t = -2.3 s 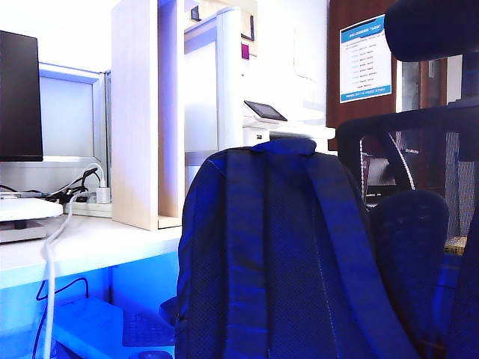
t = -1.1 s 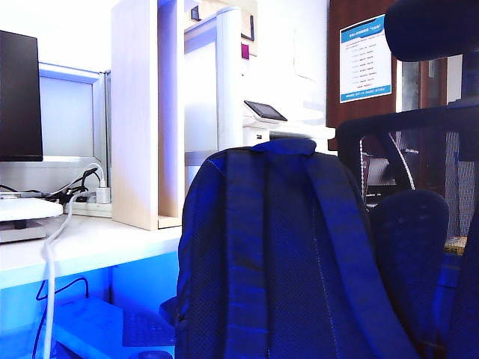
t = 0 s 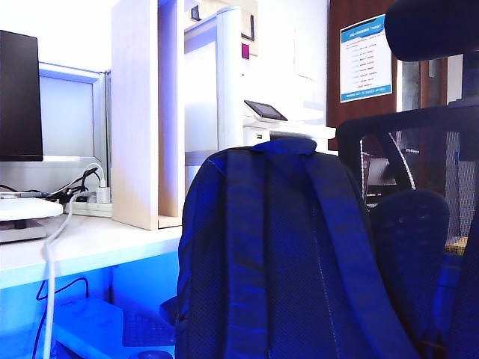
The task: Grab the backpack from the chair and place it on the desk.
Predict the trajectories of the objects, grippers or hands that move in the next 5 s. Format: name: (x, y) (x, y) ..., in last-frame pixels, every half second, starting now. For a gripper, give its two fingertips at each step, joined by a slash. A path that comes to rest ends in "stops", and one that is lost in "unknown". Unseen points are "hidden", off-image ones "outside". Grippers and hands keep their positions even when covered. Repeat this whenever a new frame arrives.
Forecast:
dark backpack: (286, 269) (286, 269) (286, 269) (285, 270) (283, 267) (270, 245) (212, 160) (114, 89) (41, 75) hidden hidden
left gripper: outside outside (180, 123)/(148, 155) (223, 151)/(198, 176) (234, 167)/(214, 179) (226, 121)/(215, 125) (217, 60)/(208, 63) outside outside outside outside
right gripper: outside outside (458, 24)/(478, 72) (446, 38)/(478, 85) (446, 41)/(478, 88) (440, 36)/(472, 85) (432, 16)/(464, 67) (437, 13)/(467, 65) (442, 25)/(470, 75) outside outside

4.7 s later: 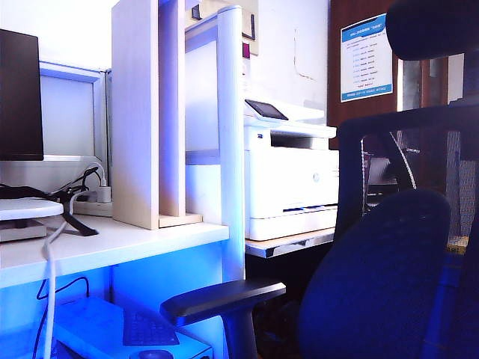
left gripper: outside outside outside outside outside outside outside (32, 90)/(28, 96) (22, 122)/(18, 130) (24, 132)/(20, 139) outside

